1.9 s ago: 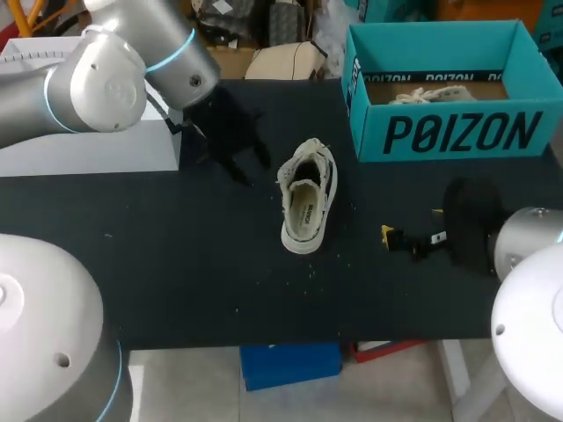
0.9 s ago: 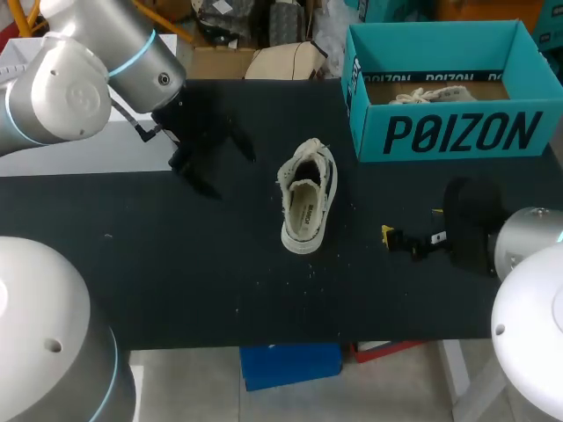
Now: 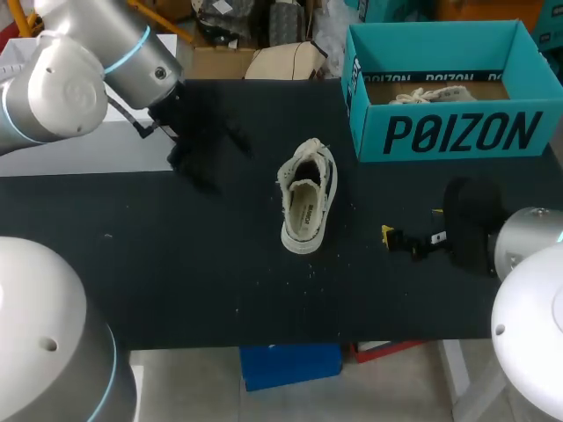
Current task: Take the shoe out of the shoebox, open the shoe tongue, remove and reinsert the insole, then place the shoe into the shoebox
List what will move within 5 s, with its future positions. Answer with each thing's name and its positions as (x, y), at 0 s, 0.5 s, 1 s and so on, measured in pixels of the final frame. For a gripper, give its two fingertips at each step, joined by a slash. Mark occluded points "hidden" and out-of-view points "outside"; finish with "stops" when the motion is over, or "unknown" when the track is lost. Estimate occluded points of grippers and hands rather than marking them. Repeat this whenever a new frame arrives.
robot's left gripper: (250, 155)/(224, 191) (209, 138)/(193, 174) (190, 143)/(181, 180) stops
robot's right gripper: (386, 231)/(428, 217) (386, 231)/(428, 217) (386, 231)/(428, 217) (363, 225)/(408, 213) (351, 218)/(395, 208) (331, 195)/(378, 193) (316, 186)/(356, 188) (313, 183)/(347, 185) (315, 183)/(341, 184) (320, 187)/(340, 188) (317, 198)/(335, 199)

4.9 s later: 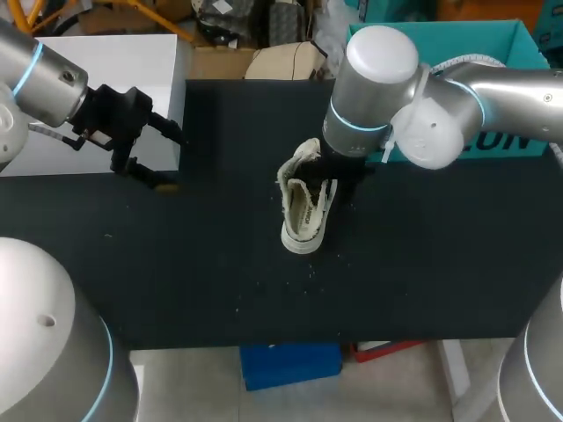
canvas sneaker: (307, 196) (322, 177) (337, 158) (350, 140) (356, 130) (377, 119) (425, 85) (447, 57) (446, 43) (443, 39) (437, 53)
robot's right gripper: (317, 196)/(336, 198) (324, 201)/(325, 201) (351, 171)/(352, 171) (370, 127)/(371, 126) (372, 113)/(373, 113) (384, 107)/(385, 106) (430, 70)/(430, 69) (449, 38)/(449, 37) (450, 20)/(450, 20) (444, 24)/(444, 23) (436, 42)/(436, 42)

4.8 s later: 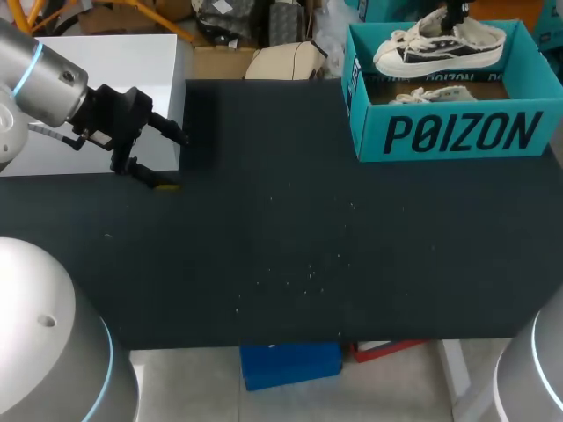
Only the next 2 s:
canvas sneaker: (439, 47) (433, 63) (431, 75) (428, 80) (428, 80)
robot's right gripper: (441, 35)/(441, 34) (433, 52)/(433, 51) (431, 65)/(431, 61) (440, 52)/(440, 46) (456, 42)/(455, 35)

